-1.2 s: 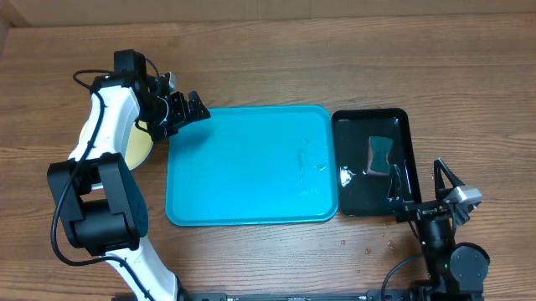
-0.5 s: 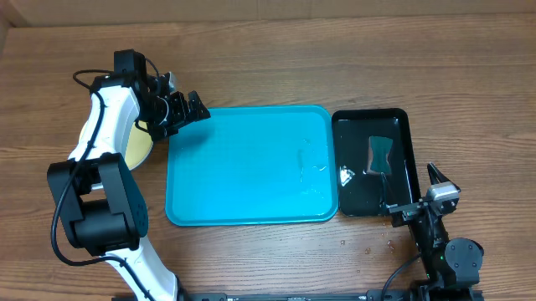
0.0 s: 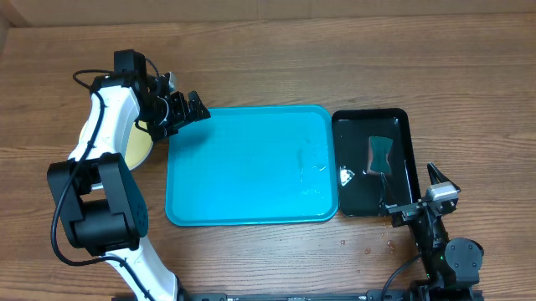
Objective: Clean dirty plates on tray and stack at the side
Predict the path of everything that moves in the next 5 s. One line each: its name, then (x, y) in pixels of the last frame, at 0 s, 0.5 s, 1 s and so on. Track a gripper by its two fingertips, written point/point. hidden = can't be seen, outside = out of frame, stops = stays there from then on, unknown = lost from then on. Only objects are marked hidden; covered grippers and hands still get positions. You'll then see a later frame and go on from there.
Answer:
robot's left gripper: (179, 130)/(209, 114) (179, 130)/(209, 114) (177, 122)/(208, 107) (148, 91)/(194, 88) (137, 126)/(190, 132) (148, 205)/(200, 215) (148, 200)/(203, 221) (121, 168)/(182, 187) (134, 165)/(178, 165) (149, 178)/(192, 176) (148, 177)/(192, 176)

